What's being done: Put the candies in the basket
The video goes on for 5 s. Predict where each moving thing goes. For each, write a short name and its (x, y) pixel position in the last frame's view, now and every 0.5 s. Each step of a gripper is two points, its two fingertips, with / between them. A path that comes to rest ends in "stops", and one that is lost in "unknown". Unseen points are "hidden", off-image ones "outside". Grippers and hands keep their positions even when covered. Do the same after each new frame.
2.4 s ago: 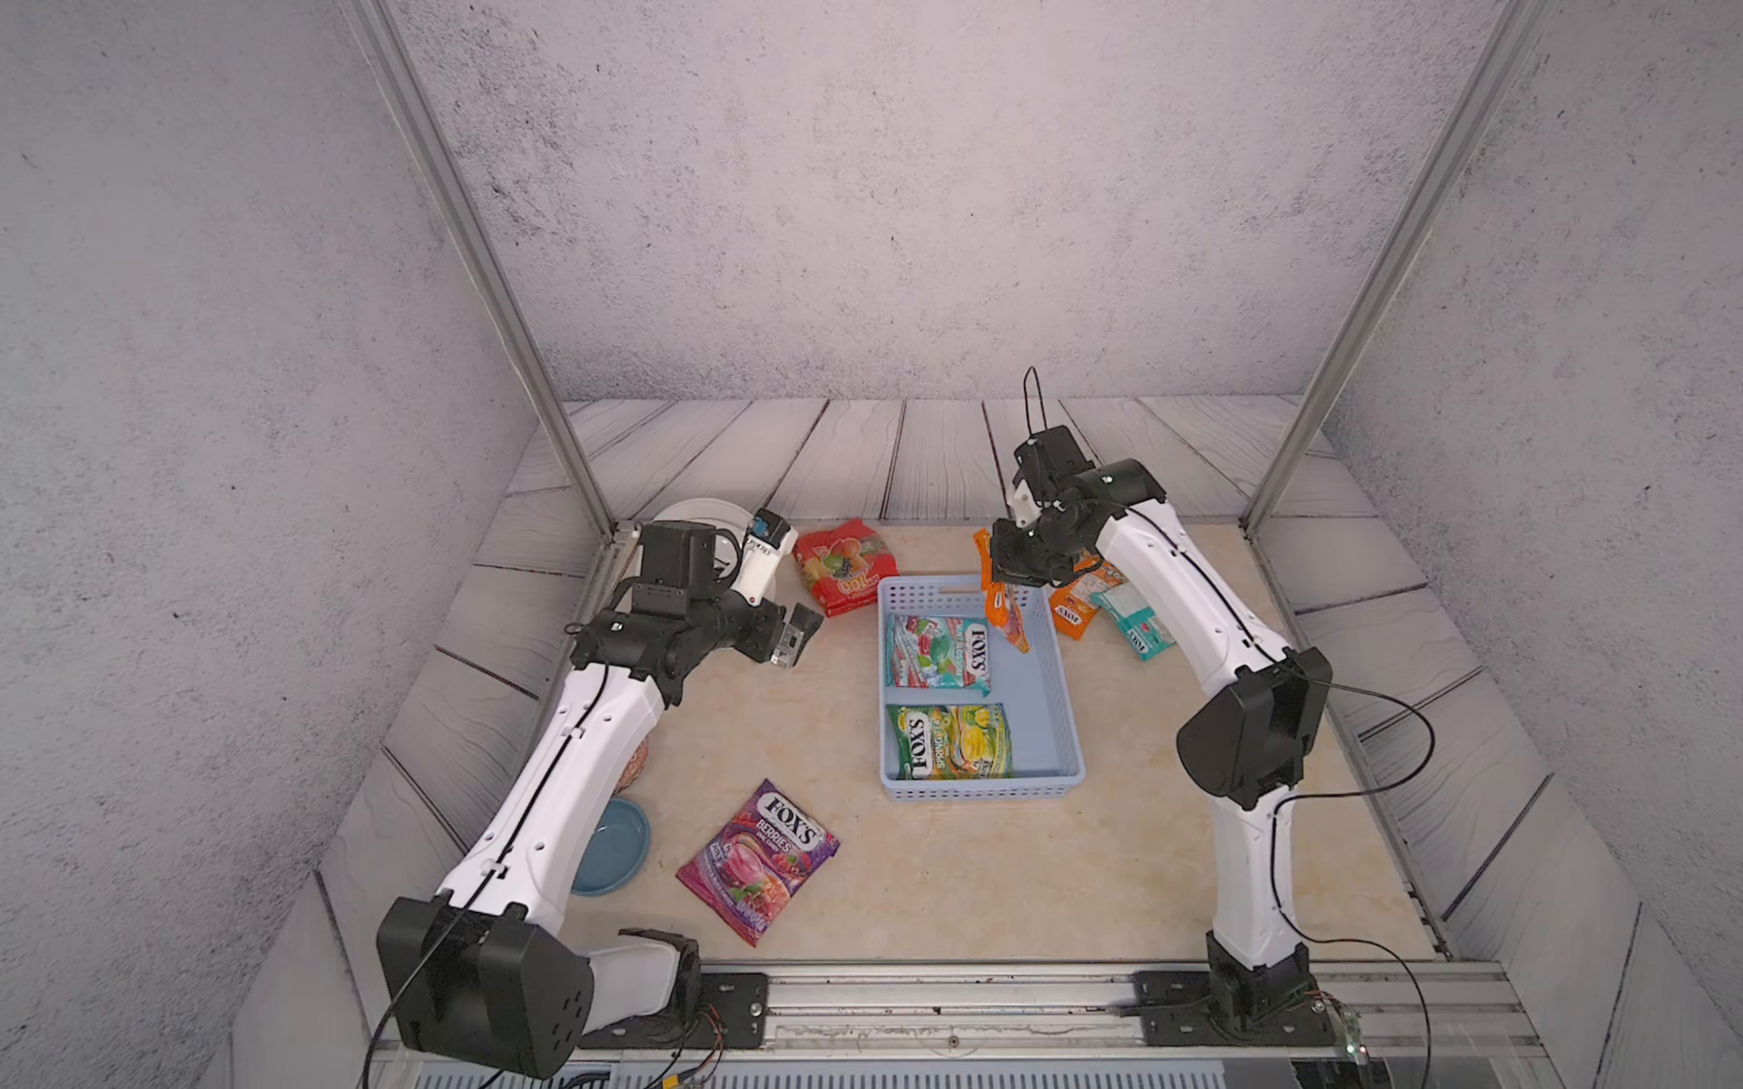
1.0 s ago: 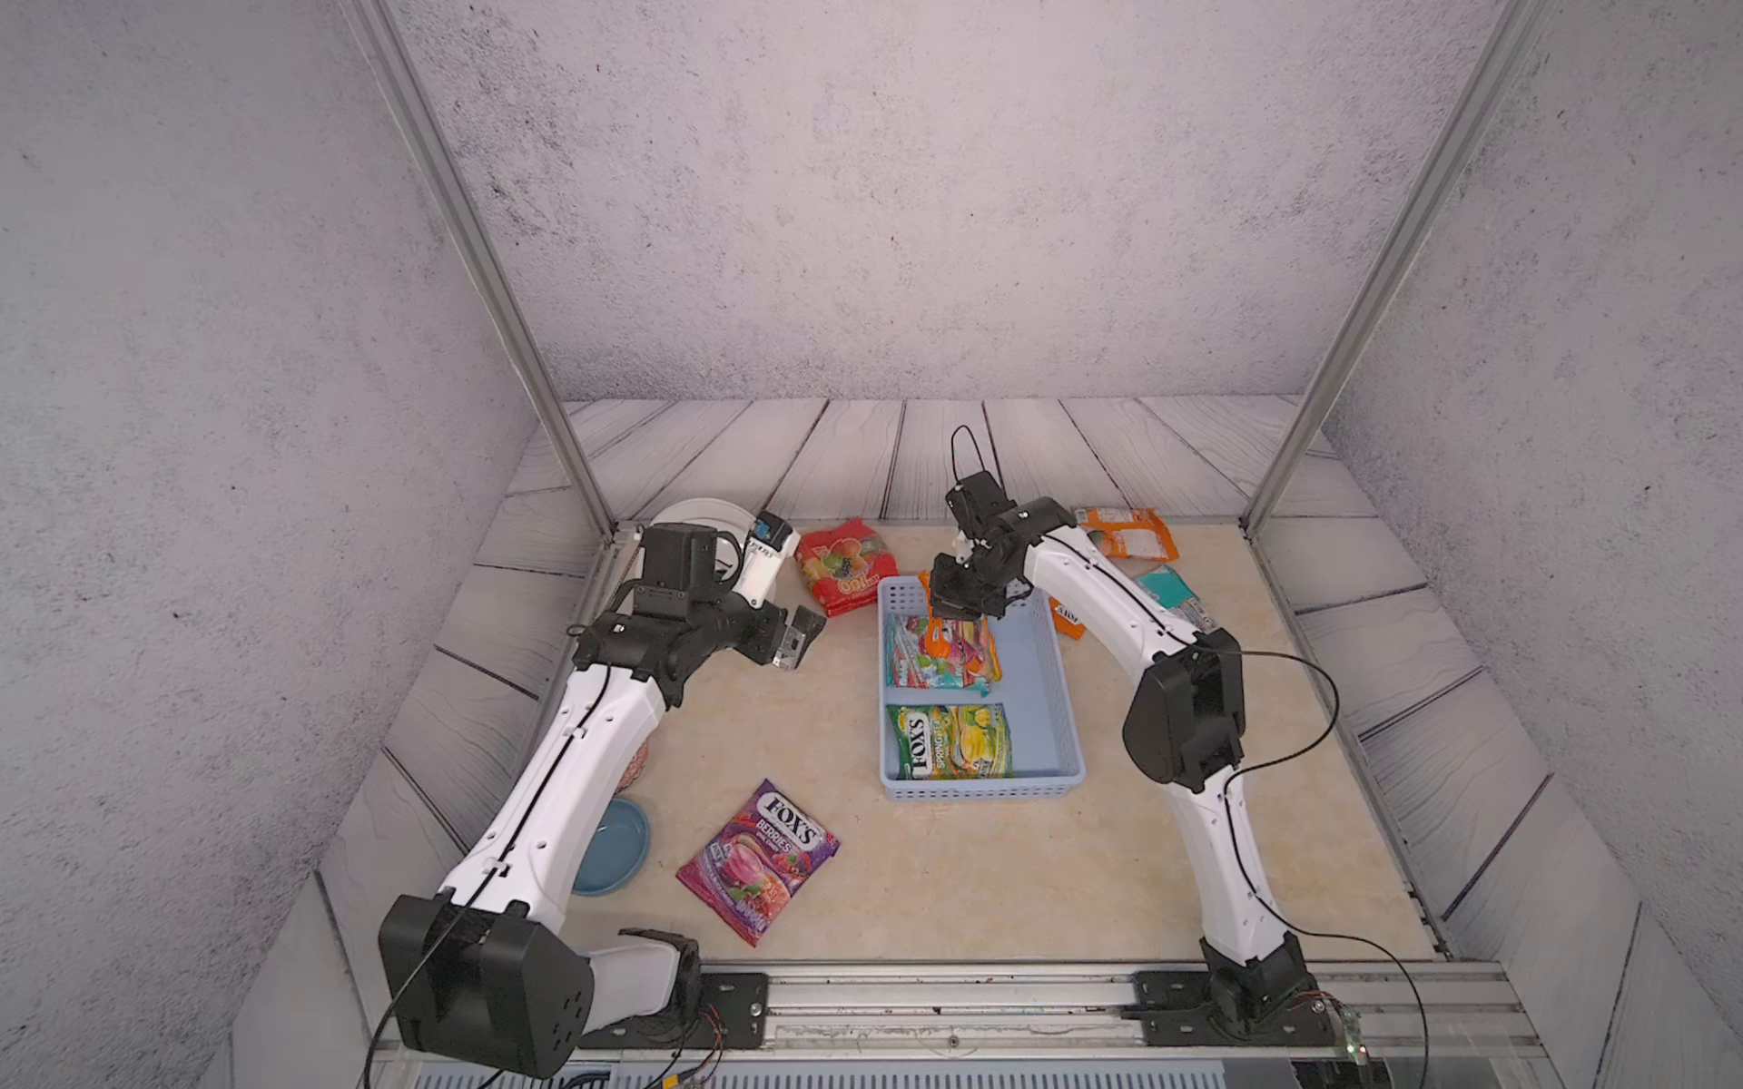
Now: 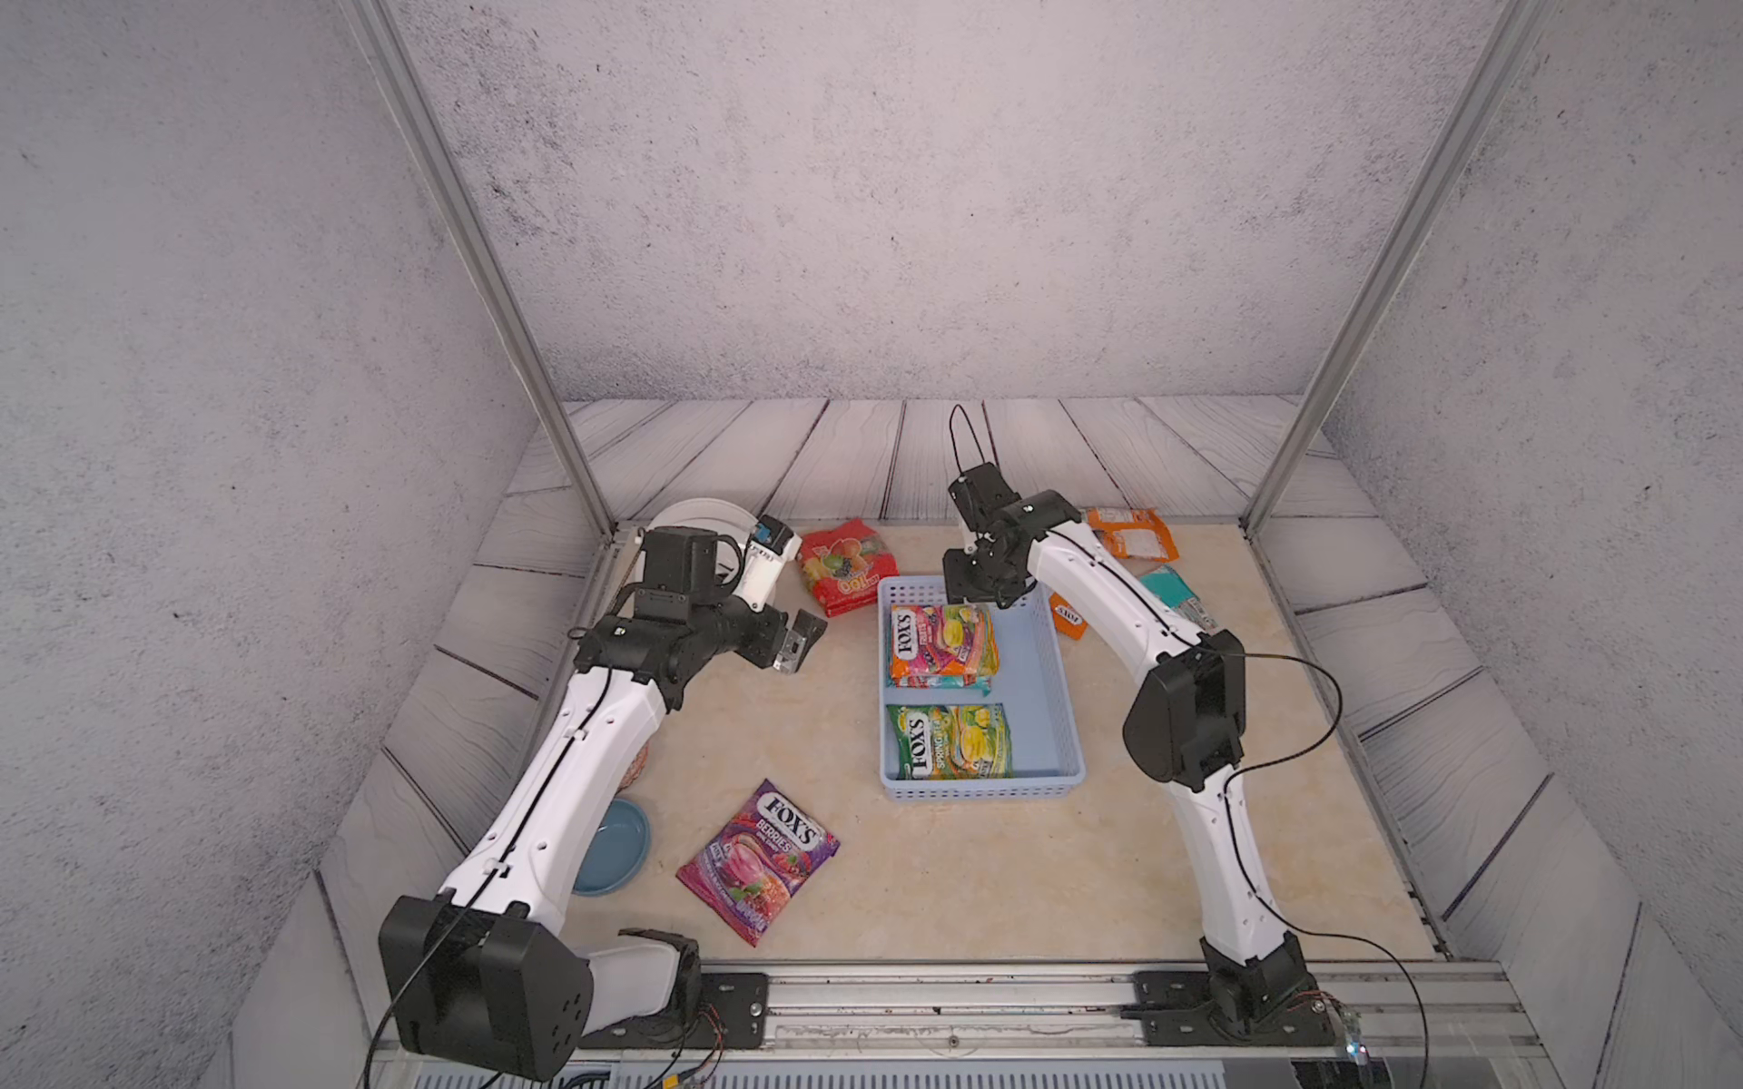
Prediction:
teal Fox's candy bag: (1149, 610) (1149, 610) (1151, 611) (1155, 613) (1155, 613) (1158, 613) (1161, 614) (1161, 616) (1148, 612) (1127, 614) (1102, 609)
robot's right gripper: (949, 593)/(983, 592) (1036, 566)/(1084, 557) (1091, 587)/(1143, 576) (1115, 590)/(1158, 586) (1101, 623)/(1135, 621) (1113, 622)/(1133, 622) (1122, 624)/(1122, 624) (1126, 620)/(1127, 620) (1148, 591)/(1149, 591) (1140, 594)/(1140, 594) (1119, 588)/(1120, 588)

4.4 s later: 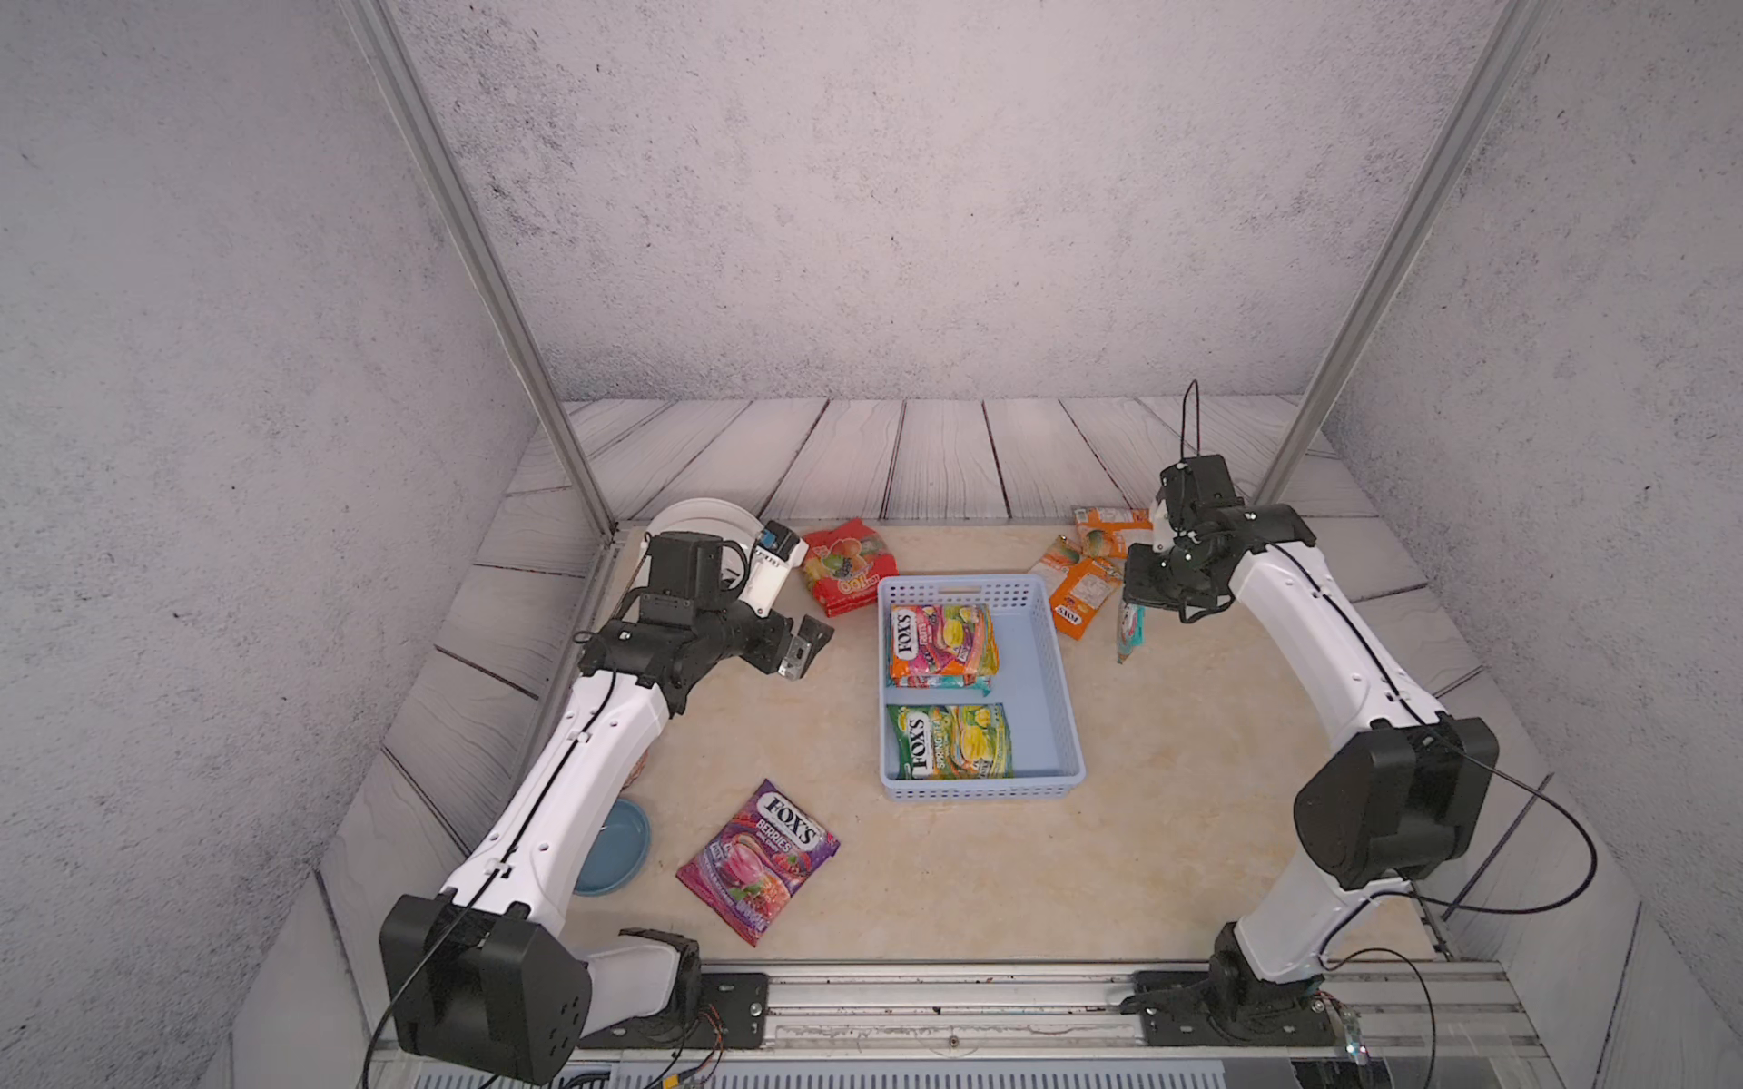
teal Fox's candy bag: (1130, 615) (1114, 607) (1054, 615) (1028, 664) (1027, 708) (1021, 711) (1008, 719) (990, 723) (968, 729) stops
robot's right gripper: (1141, 593)/(1141, 593) (1129, 588)/(1130, 588) (1065, 602)/(1065, 602) (1047, 654)/(1048, 654) (1039, 687)/(1040, 687) (1036, 691)/(1037, 691) (1012, 697)/(1013, 697) (973, 694)/(974, 694) (929, 681)/(953, 681) (960, 720)/(1010, 711) (964, 717)/(1023, 712)

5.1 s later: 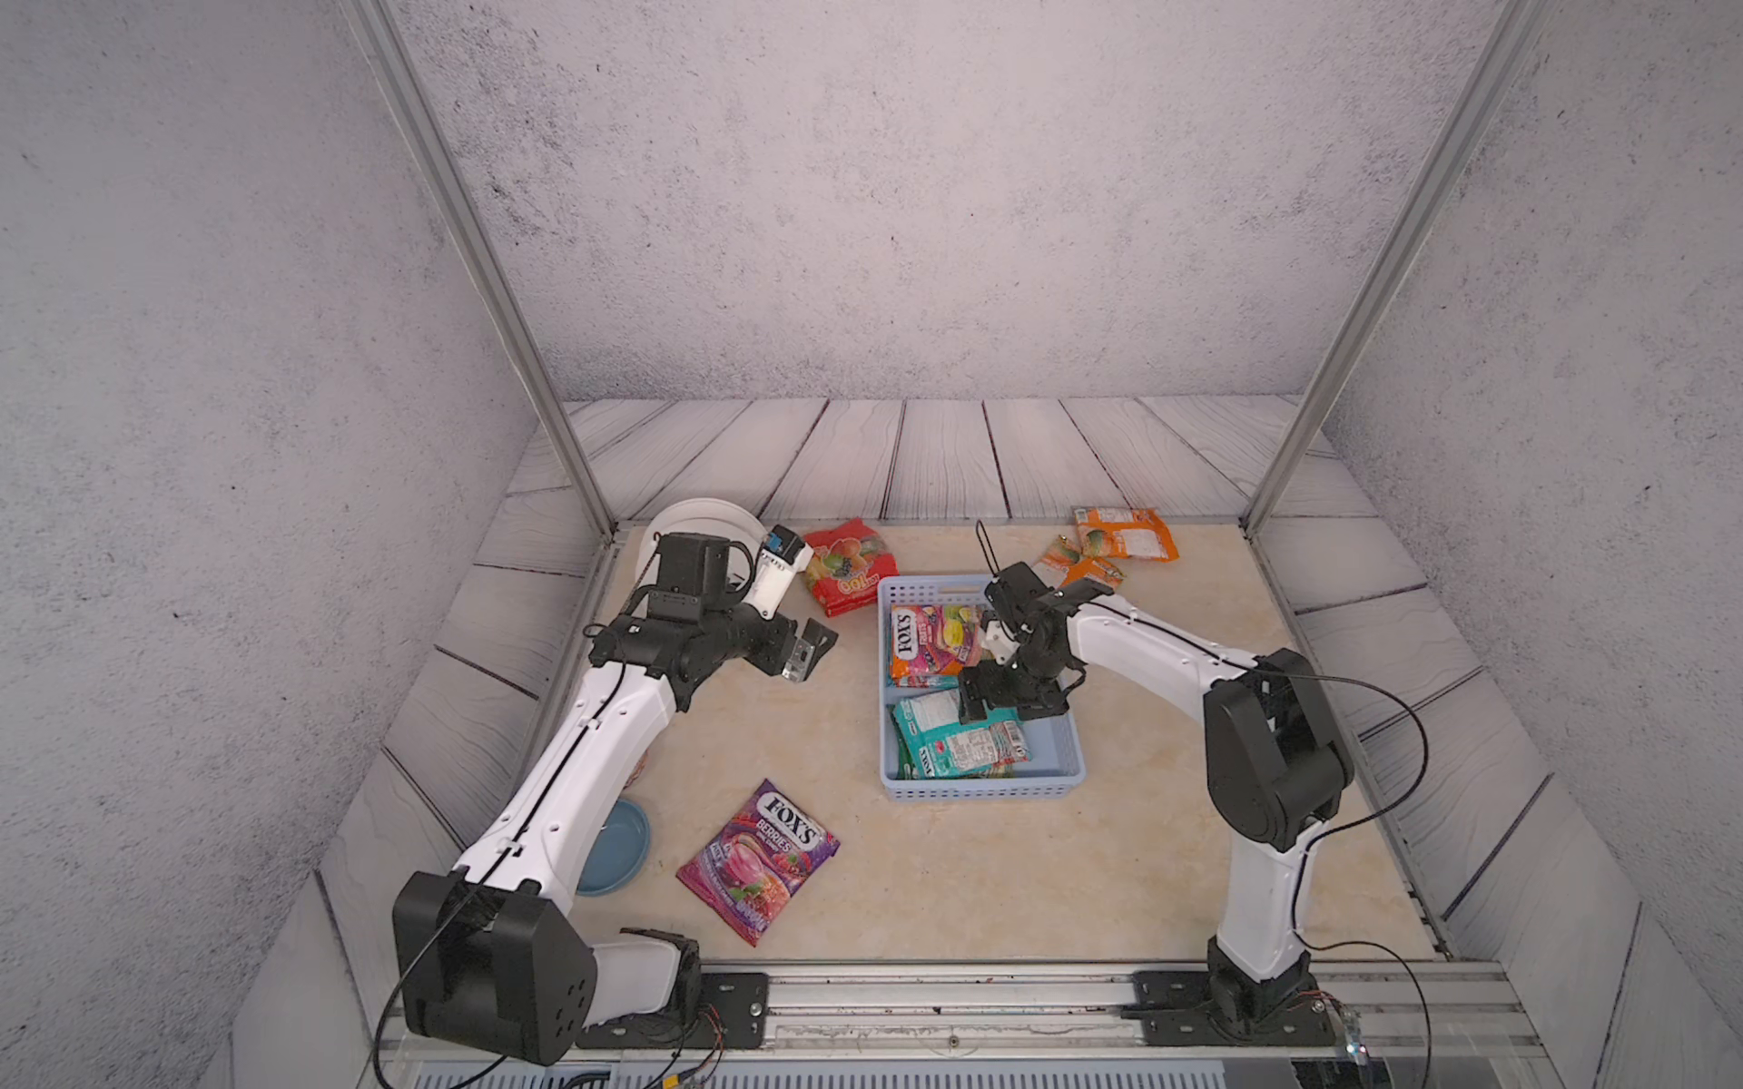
robot's left gripper: (777, 604)/(834, 638) (777, 604)/(834, 638) (778, 604)/(834, 638) (778, 604)/(834, 638) (777, 605)/(833, 640) (766, 614)/(819, 659) (753, 695)/(794, 747) (742, 761)/(777, 805) (724, 796)/(756, 832) (717, 818)/(745, 849) (728, 834)/(745, 852)
robot's right gripper: (961, 721)/(1019, 718) (964, 747)/(1009, 752) (971, 721)/(1020, 721) (952, 706)/(994, 708) (947, 713)/(986, 711) (972, 676)/(1016, 663) (1033, 678)/(1087, 648) (1075, 698)/(1143, 660) (1092, 709)/(1164, 674) stops

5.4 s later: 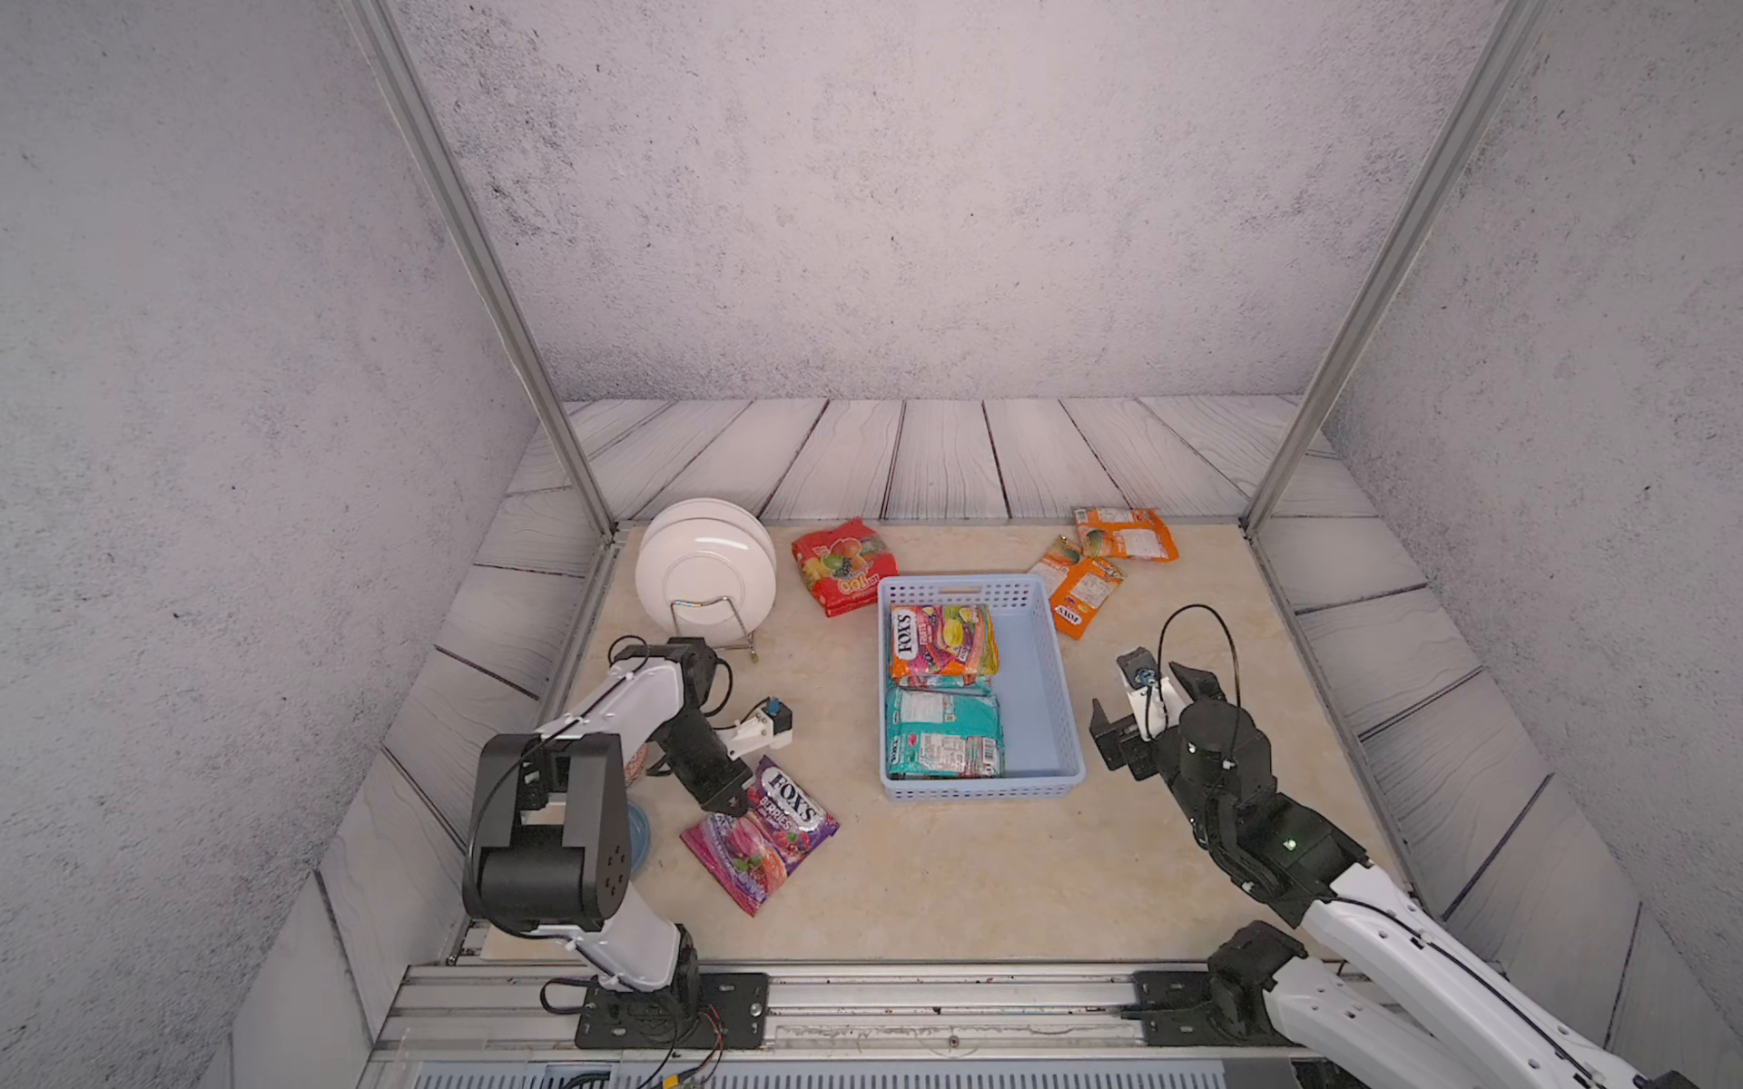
purple Fox's candy bag: (760, 833) (796, 749) (836, 668) (910, 643) (950, 695) (948, 722) stops
robot's left gripper: (741, 814)/(742, 815) (750, 709)/(751, 710) (817, 645)/(817, 647) (896, 617)/(896, 618) (944, 669)/(944, 670) (944, 696)/(943, 697) (946, 717)/(945, 723) (952, 688)/(945, 738) (962, 710)/(956, 759) (959, 727)/(954, 770) (953, 721)/(949, 766)

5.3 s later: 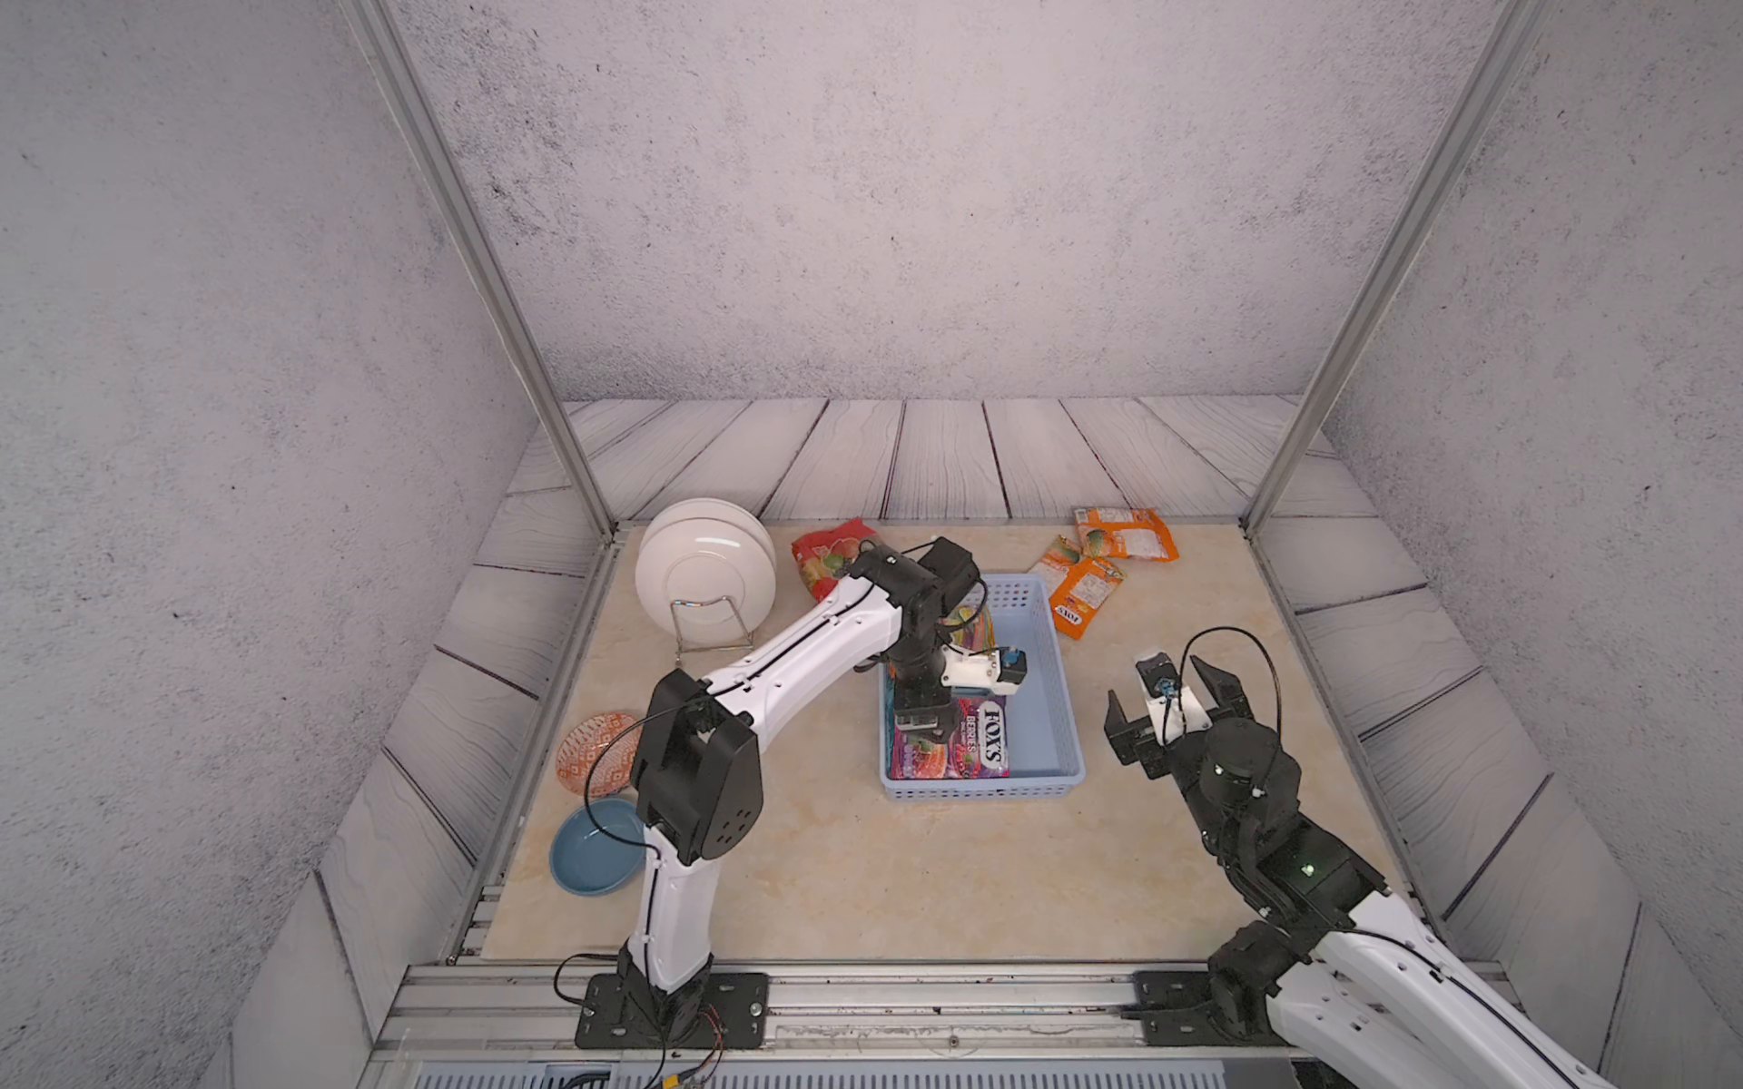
orange Fox's candy bag: (1076, 585) (1076, 585) (1076, 585) (1076, 585) (1076, 585) (1076, 585) (1076, 585) (1076, 585) (1089, 580) (1106, 574) (1117, 569)
robot's left gripper: (942, 692)/(941, 741) (881, 641)/(898, 695) (812, 622)/(854, 679) (764, 607)/(824, 643) (733, 613)/(798, 635) (728, 611)/(794, 633) stops
robot's right gripper: (1113, 693)/(1192, 661) (1117, 693)/(1196, 664) (1108, 632)/(1191, 615) (1101, 592)/(1180, 595) (1098, 571)/(1162, 590) (1111, 573)/(1148, 599) (1092, 588)/(1115, 614) (1084, 591)/(1100, 612) (1087, 597)/(1087, 598) (1113, 579)/(1114, 579) (1133, 560)/(1134, 560)

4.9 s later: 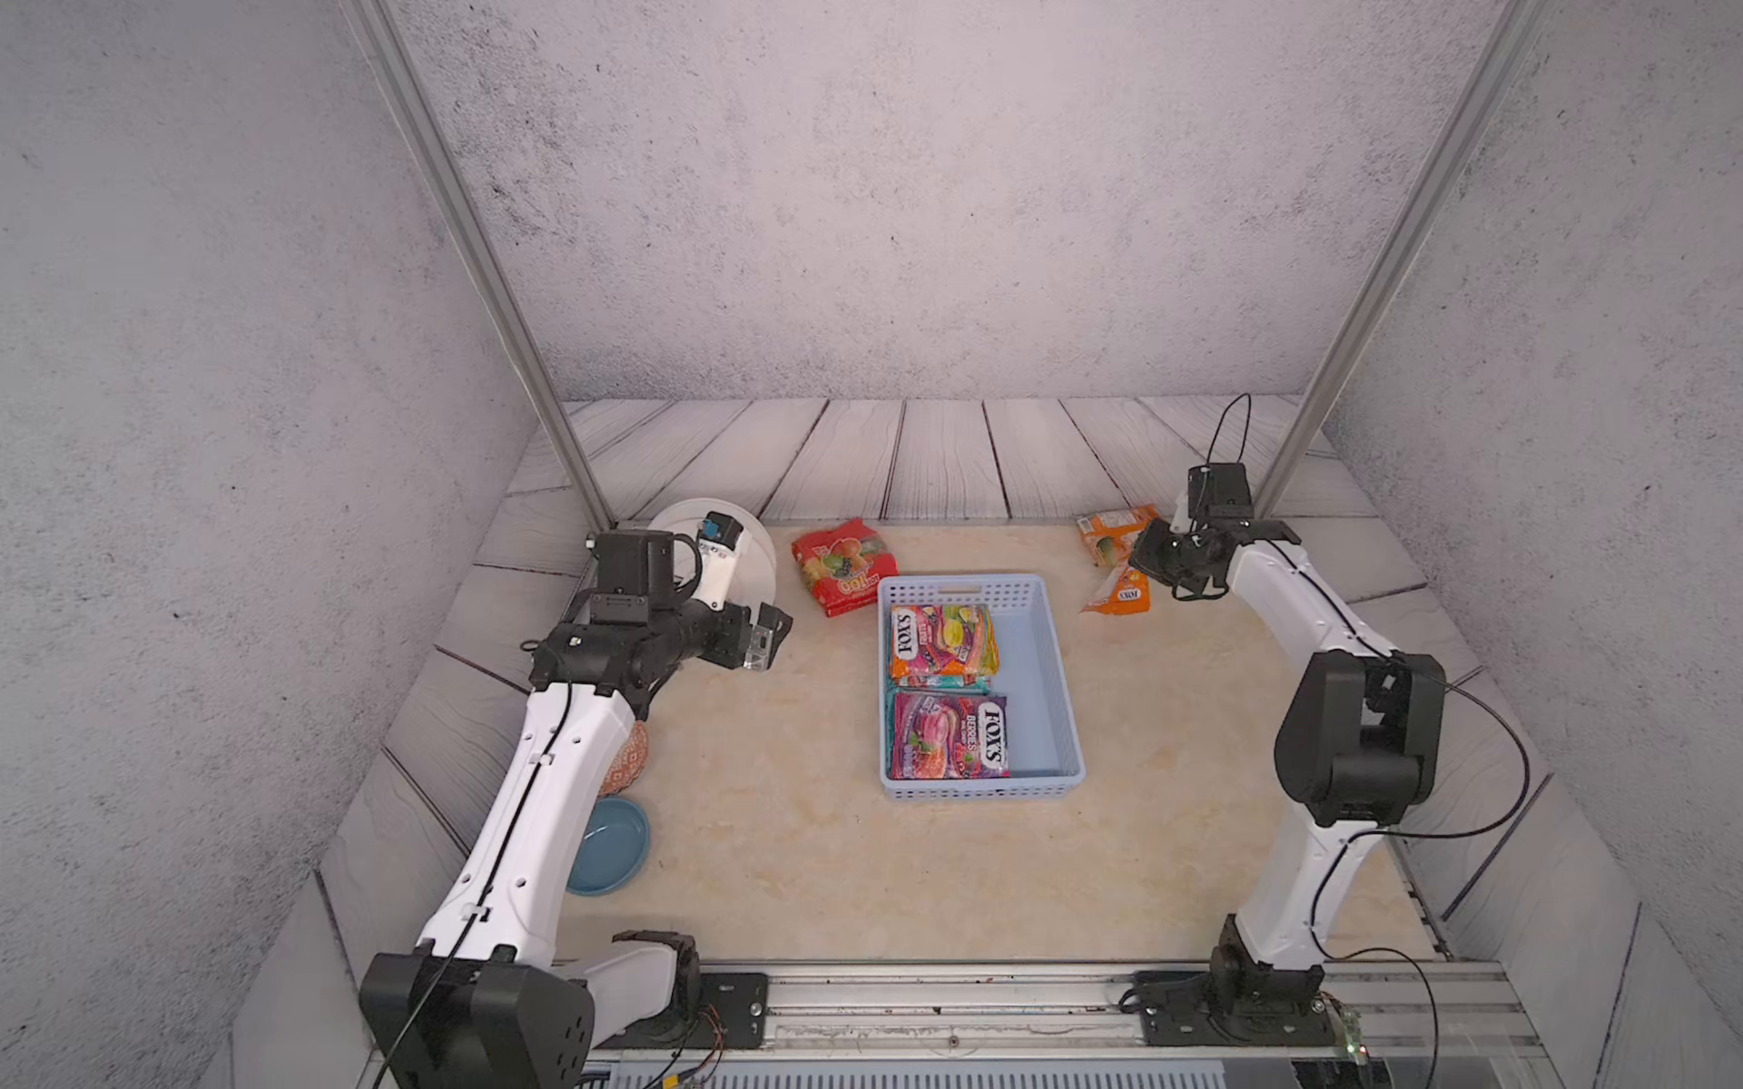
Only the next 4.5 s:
orange Fox's candy bag: (1119, 569) (1082, 557) (1044, 553) (1012, 566) (984, 581) (974, 603) (960, 622) (945, 640) stops
robot's right gripper: (1137, 560)/(1138, 561) (1092, 549)/(1093, 549) (1048, 530)/(1049, 530) (1002, 537)/(1003, 536) (975, 561)/(975, 559) (961, 575)/(961, 574) (946, 591)/(946, 590) (948, 670)/(948, 651) (936, 656)/(951, 616) (932, 595)/(962, 575)

